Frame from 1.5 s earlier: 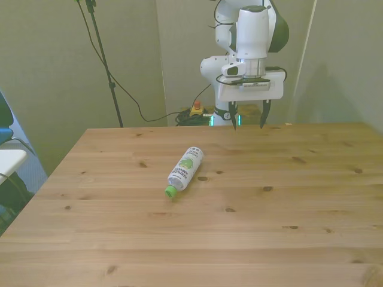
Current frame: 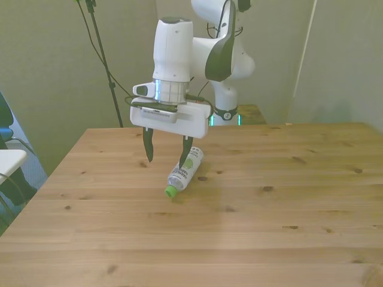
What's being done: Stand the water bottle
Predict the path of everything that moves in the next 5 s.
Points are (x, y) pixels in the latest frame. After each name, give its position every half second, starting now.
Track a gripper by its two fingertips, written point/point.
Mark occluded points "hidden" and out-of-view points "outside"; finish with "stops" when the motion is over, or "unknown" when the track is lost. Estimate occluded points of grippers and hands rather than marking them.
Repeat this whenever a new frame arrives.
white bottle with green cap: (186, 169) (186, 169) (186, 169) (186, 169) (188, 167) (197, 159) (197, 144) (184, 157) (171, 170) (165, 180) (165, 187)
gripper: (153, 158)/(180, 164) (158, 179)/(184, 186) (160, 186)/(186, 193) (163, 187)/(186, 194) (170, 190)/(181, 192) (184, 178)/(192, 180) (180, 138)/(188, 141) (171, 129)/(178, 133) (148, 139)/(153, 144) (148, 156)/(153, 162) (149, 167)/(154, 173)

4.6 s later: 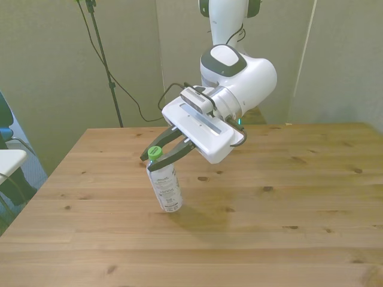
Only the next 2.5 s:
white bottle with green cap: (165, 182) (165, 189) (167, 189) (164, 190) stops
gripper: (148, 158)/(153, 164) (149, 167)/(154, 174) (154, 166)/(160, 174) (158, 150)/(171, 164) (178, 118)/(205, 132) (214, 118)/(245, 124)

